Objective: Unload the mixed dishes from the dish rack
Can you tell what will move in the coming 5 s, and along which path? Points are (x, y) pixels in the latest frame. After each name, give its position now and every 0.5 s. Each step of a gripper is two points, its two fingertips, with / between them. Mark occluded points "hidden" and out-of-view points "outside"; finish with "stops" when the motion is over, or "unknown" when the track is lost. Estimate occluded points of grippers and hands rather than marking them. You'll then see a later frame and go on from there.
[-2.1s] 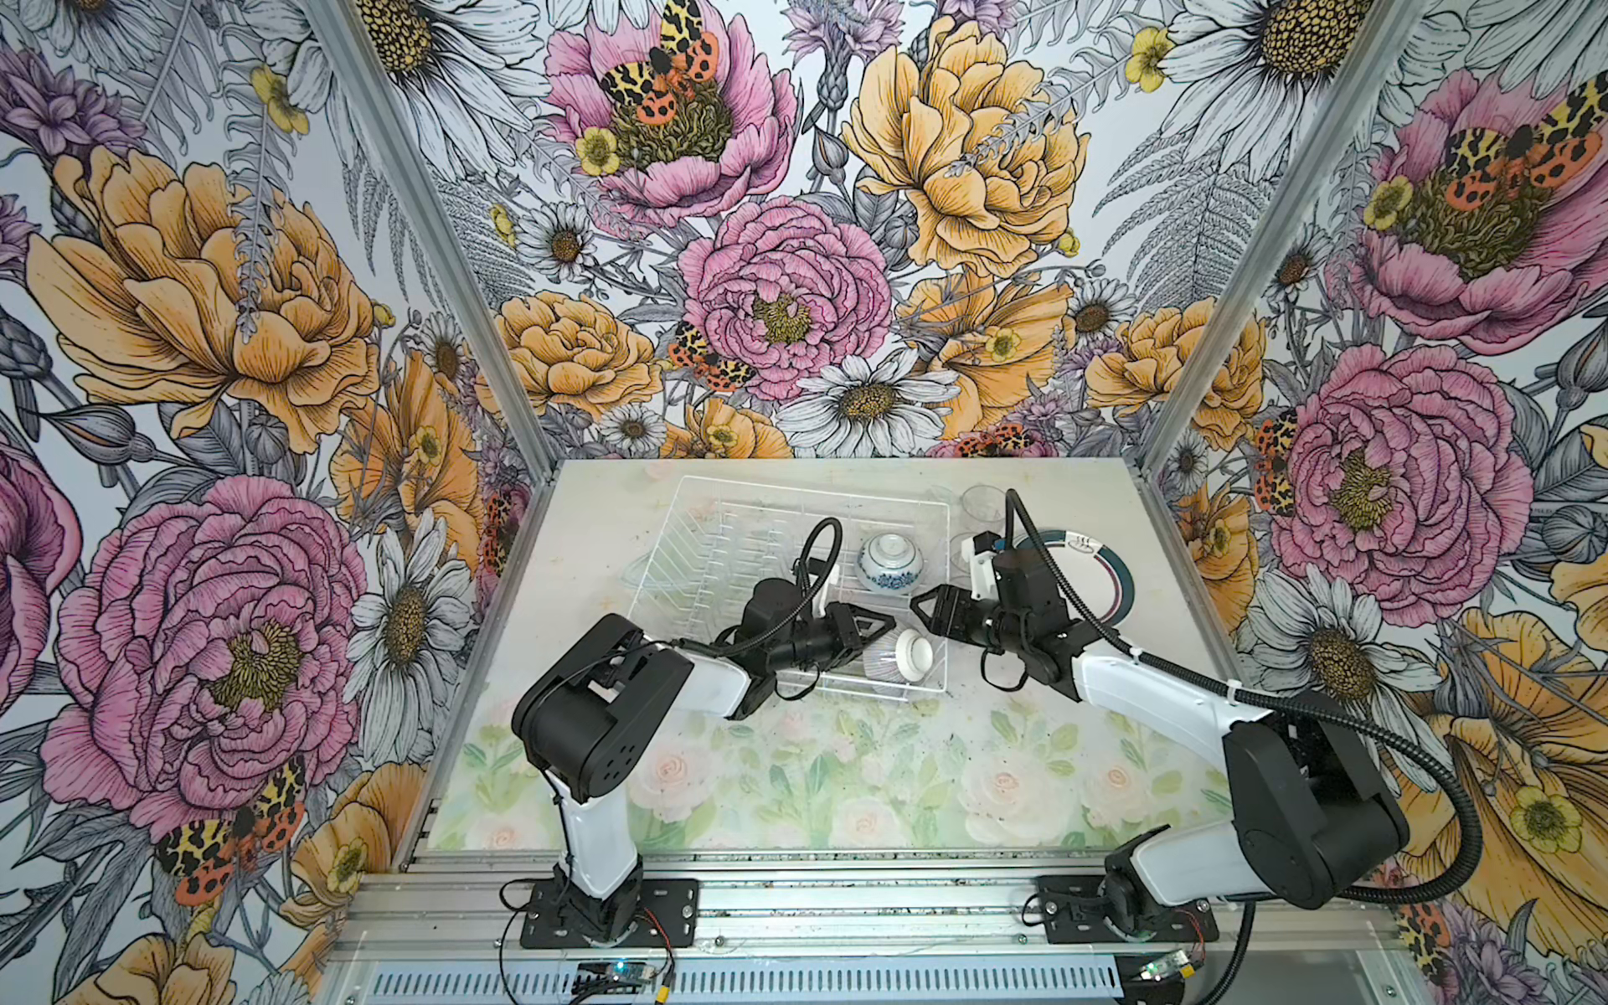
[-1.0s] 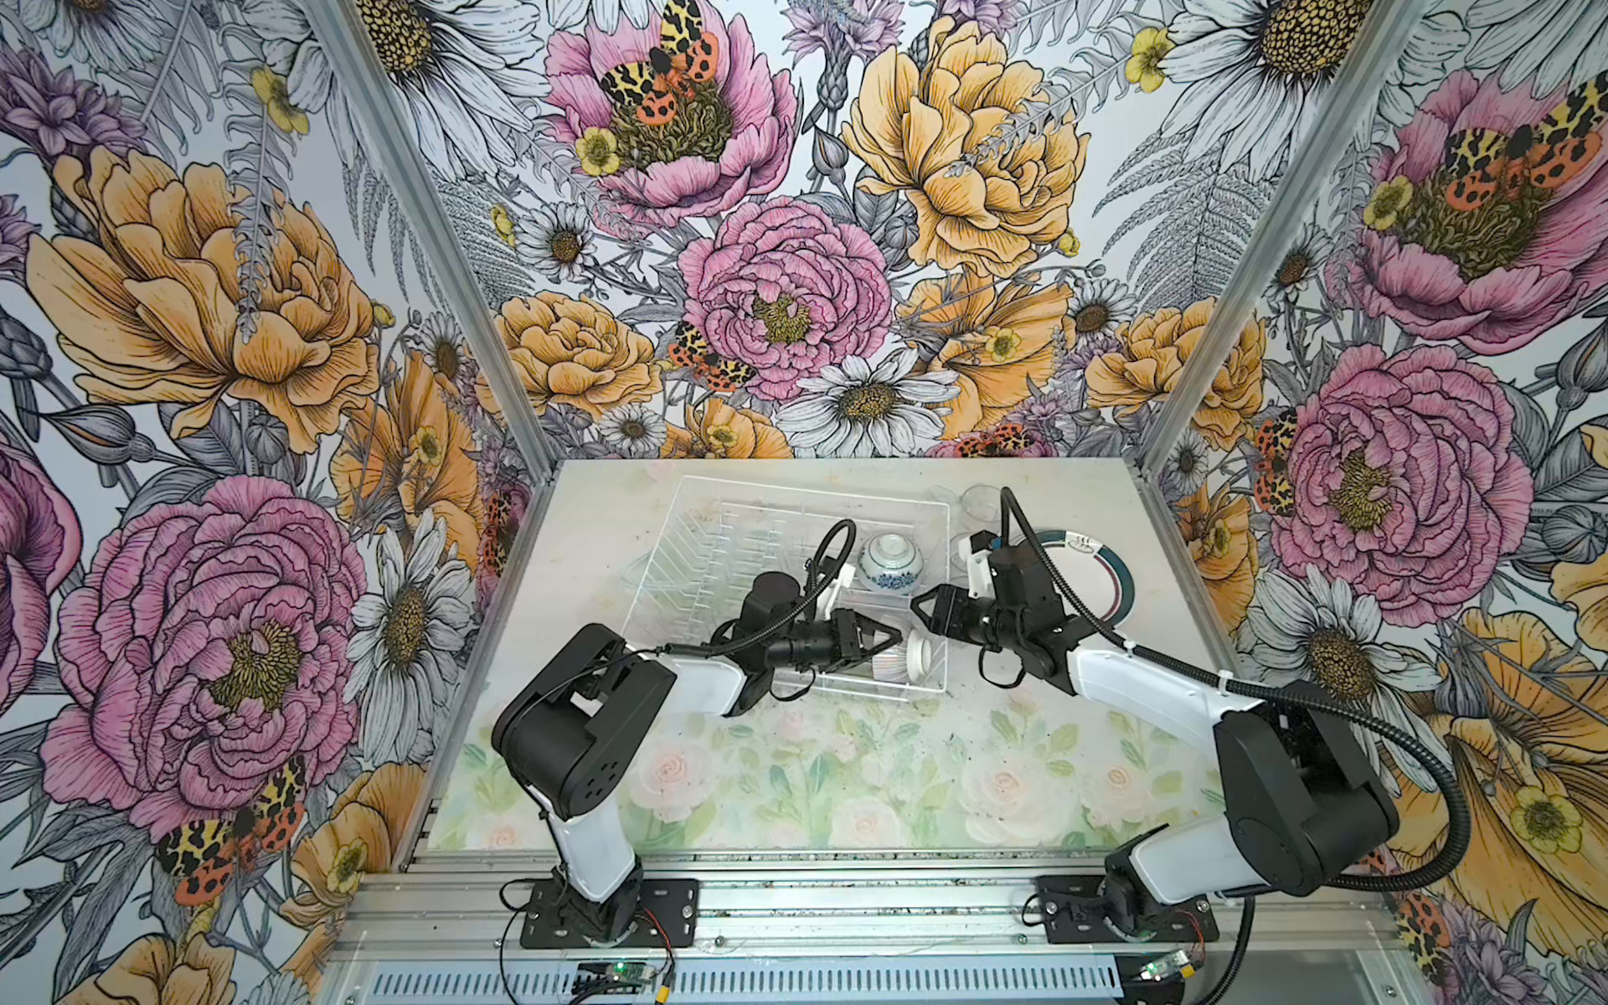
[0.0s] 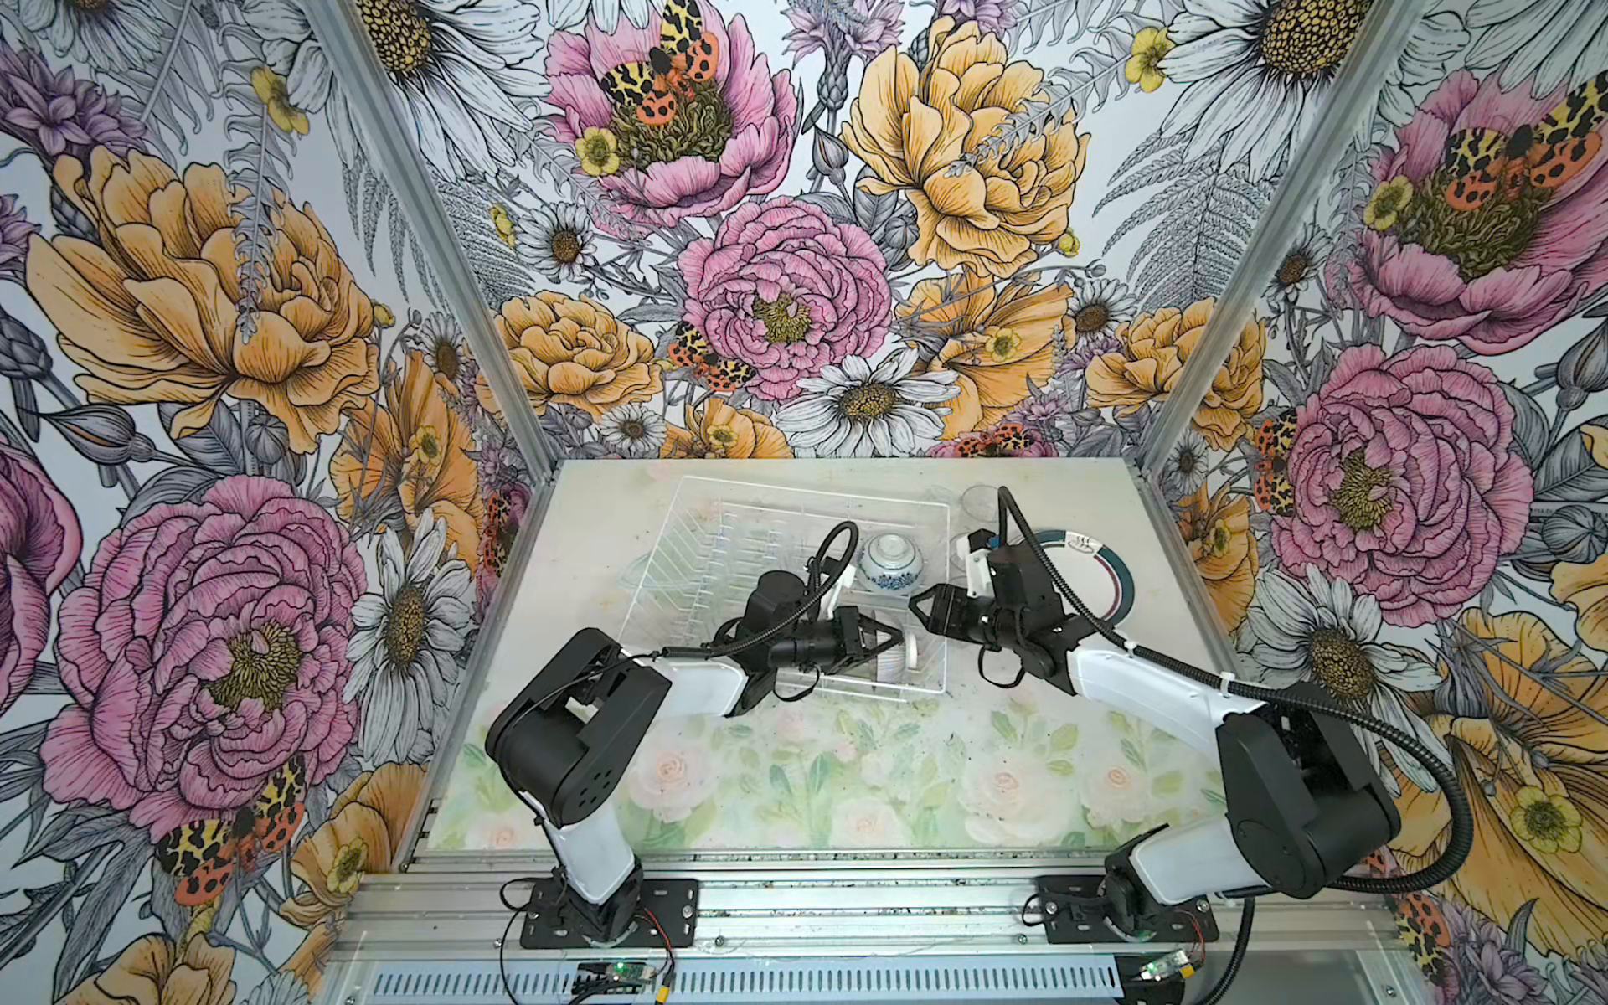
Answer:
pink striped bowl: (895, 651) (841, 586) (778, 542) (773, 524) (791, 515) (817, 510) (812, 504) (805, 498) (813, 504) (799, 503) (799, 506)
left gripper: (902, 633)/(887, 648) (861, 565)/(846, 579) (796, 516)/(783, 534) (788, 497)/(778, 517) (808, 490)/(798, 510) (834, 485)/(824, 507) (829, 479)/(820, 502) stops
right gripper: (909, 600)/(930, 633) (920, 572)/(938, 613) (884, 567)/(902, 616) (839, 561)/(860, 616) (809, 570)/(834, 628) (807, 567)/(832, 628) (810, 559)/(833, 623) (817, 551)/(834, 617) (826, 526)/(834, 593) (824, 516)/(830, 566) (829, 523)/(834, 541)

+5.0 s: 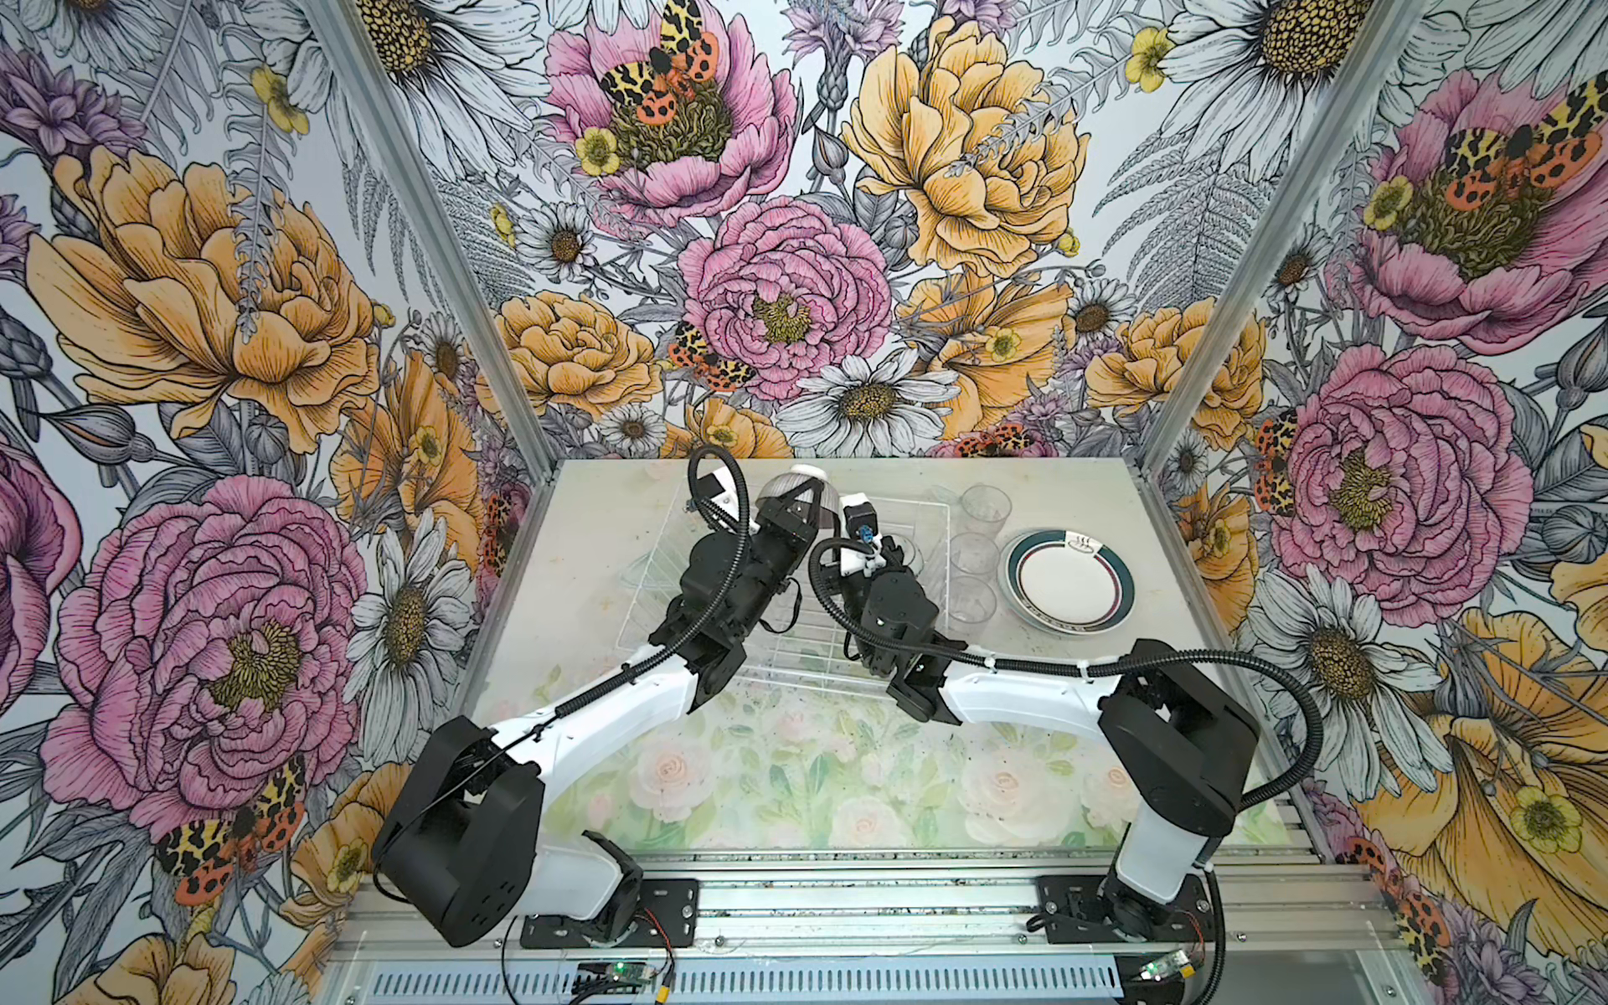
pink striped bowl: (796, 505) (834, 513) (884, 508) (997, 545) (1024, 629) (1019, 661) stops
left gripper: (822, 480)/(812, 500) (819, 465)/(817, 513) (804, 460)/(804, 513) (802, 467)/(802, 519) (806, 474)/(804, 522) (808, 475)/(805, 523) (811, 477)/(807, 525) (814, 482)/(809, 530) (839, 497)/(832, 535) (854, 510)/(842, 543) (871, 521)/(856, 549)
right gripper: (827, 523)/(832, 540) (857, 530)/(864, 545) (909, 535)/(904, 553) (1027, 567)/(1020, 585) (1054, 650)/(1047, 667) (1047, 677)/(1037, 693) (1038, 671)/(1029, 691) (1033, 646)/(1028, 676) (992, 573)/(1002, 613) (945, 585)/(957, 618) (935, 577)/(948, 610)

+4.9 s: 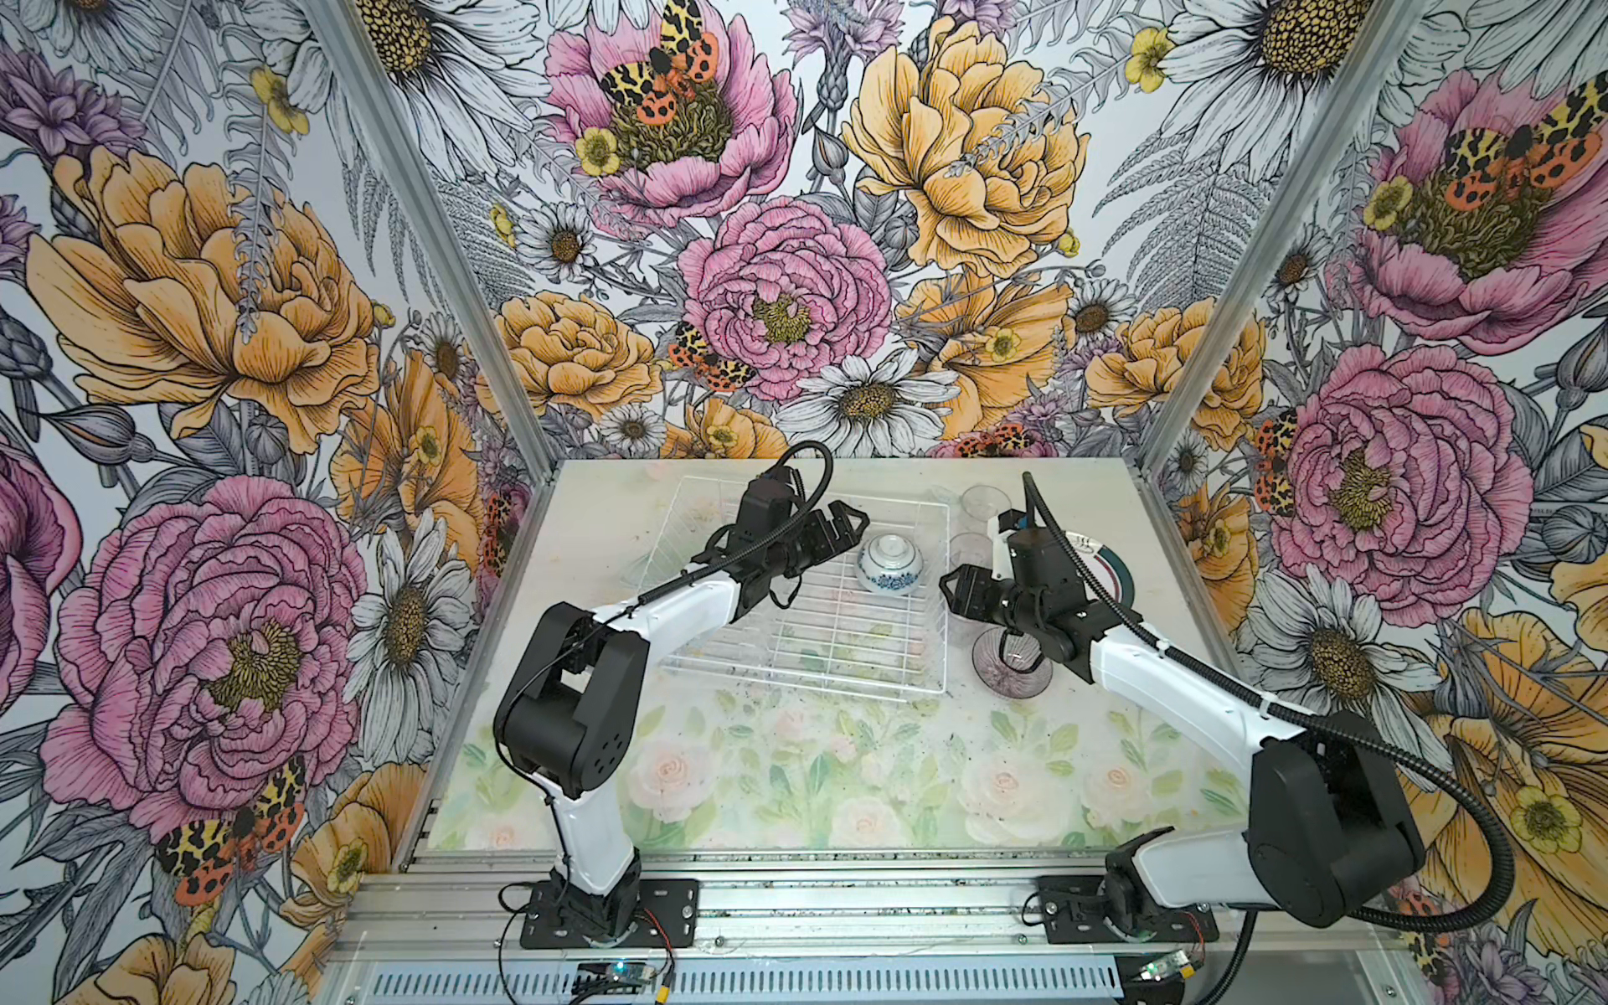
blue and white floral bowl: (889, 563) (889, 563) (884, 558) (870, 553) (862, 550) (859, 550) (861, 543) (857, 543) (854, 538) (842, 528) (833, 527)
white wire dish rack: (801, 590) (801, 590) (796, 585) (782, 581) (774, 578) stops
right gripper: (940, 578)/(952, 611) (917, 575)/(930, 606) (909, 570)/(920, 598) (897, 562)/(909, 590) stops

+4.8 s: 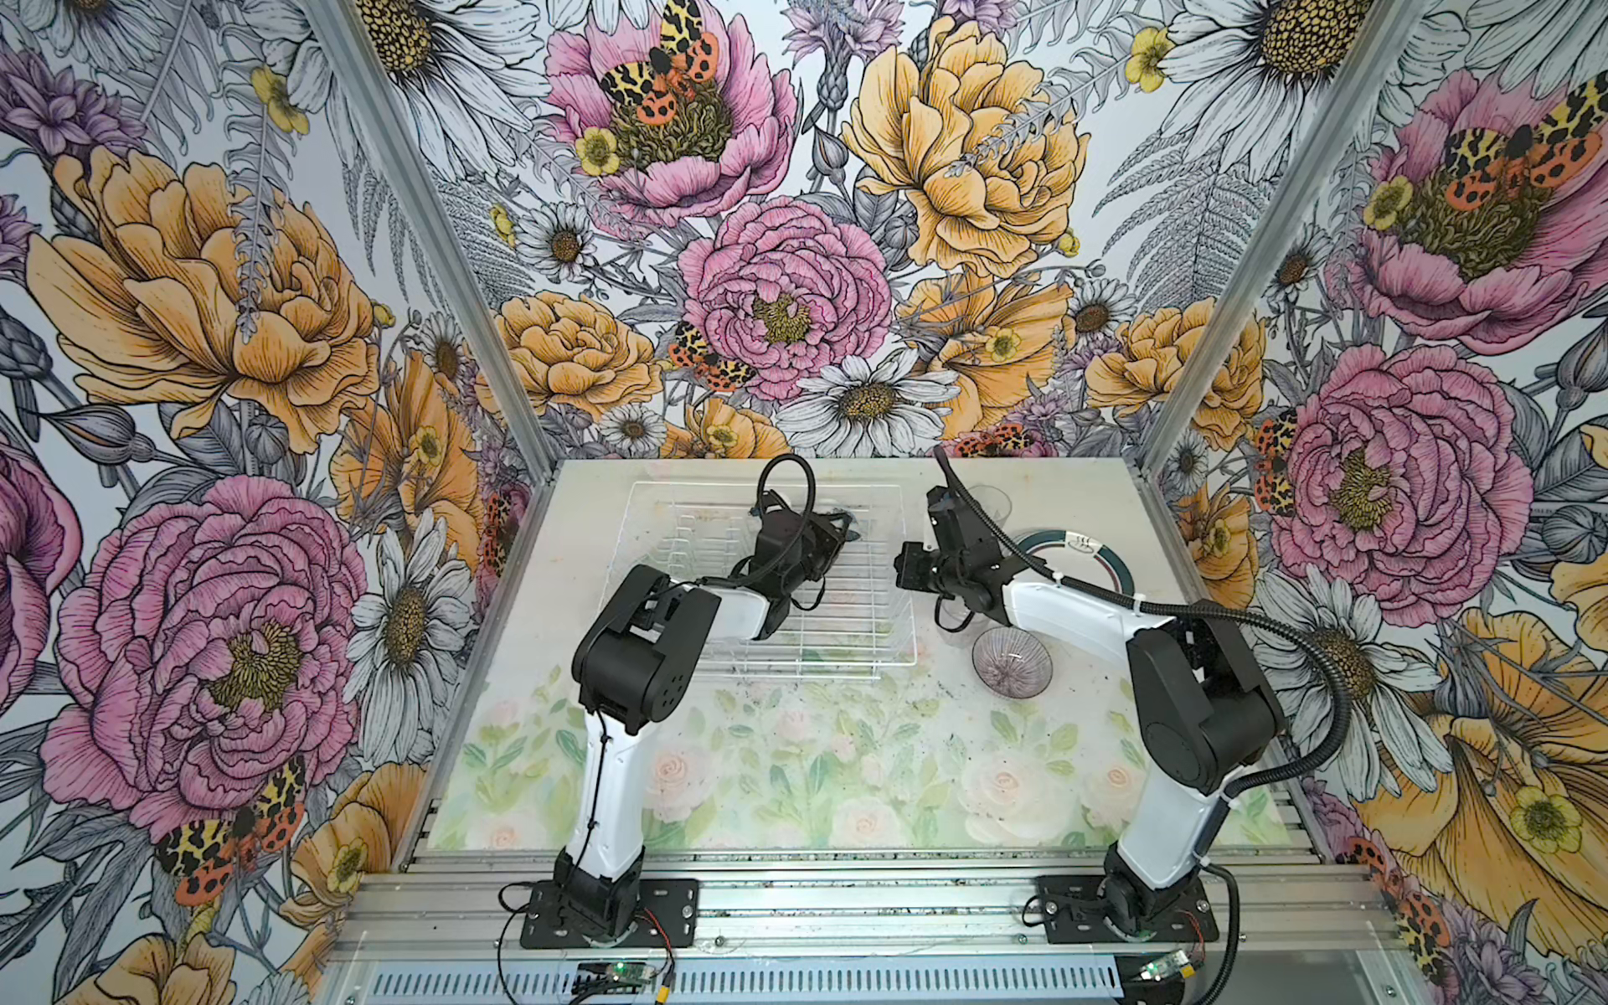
blue and white floral bowl: (834, 528) (830, 526) (832, 518) (837, 508) (859, 490) (859, 496) (858, 500) (851, 500) (849, 500) (848, 507) (853, 522)
left gripper: (849, 515)/(842, 533) (844, 509)/(838, 527) (845, 502)/(839, 519) (849, 495)/(842, 510) (869, 475)/(862, 490) (869, 486)/(860, 500) (868, 494)/(858, 507) (863, 491)/(853, 503) (862, 490)/(852, 502) (867, 480)/(857, 512) (869, 472)/(860, 522)
right gripper: (897, 558)/(900, 588) (899, 556)/(901, 586) (894, 548)/(904, 583) (887, 538)/(907, 580) (864, 545)/(889, 600) (867, 537)/(885, 594) (869, 528)/(880, 584) (865, 517)/(873, 562) (864, 516)/(870, 545) (866, 524)/(871, 541) (873, 541)/(875, 556)

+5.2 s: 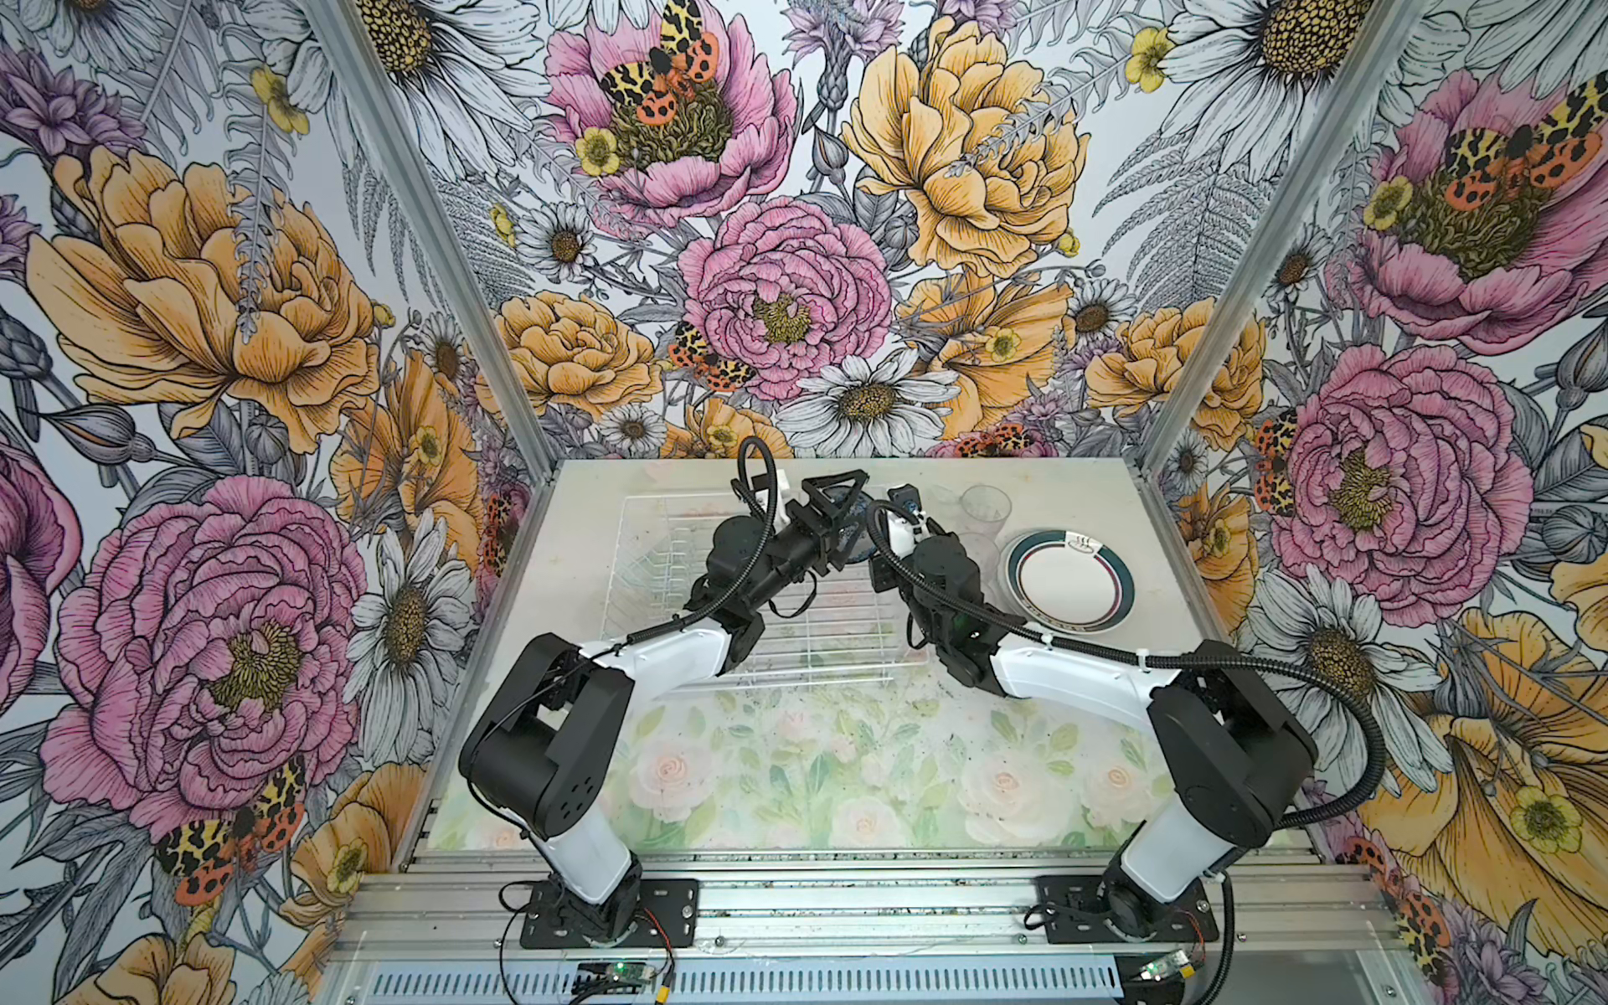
blue and white floral bowl: (857, 528) (891, 522) (977, 541) (1006, 612) (1006, 646) (1011, 657) stops
left gripper: (867, 472)/(859, 523) (844, 467)/(825, 517) (808, 478)/(793, 529) (791, 482)/(780, 535) (793, 486)/(783, 535) (794, 487)/(784, 535) (764, 490)/(760, 539) (650, 533)/(665, 566) (635, 564)/(655, 589) (647, 546)/(669, 572) (671, 530)/(694, 558)
right gripper: (877, 548)/(877, 563) (916, 544)/(913, 559) (1009, 570)/(1000, 587) (1037, 640)/(1029, 656) (1036, 672)/(1028, 687) (1039, 680)/(1032, 695) (1040, 629)/(1033, 666) (1018, 564)/(1015, 602) (989, 566)/(994, 601) (997, 571)/(1002, 607) (1005, 575)/(1010, 611)

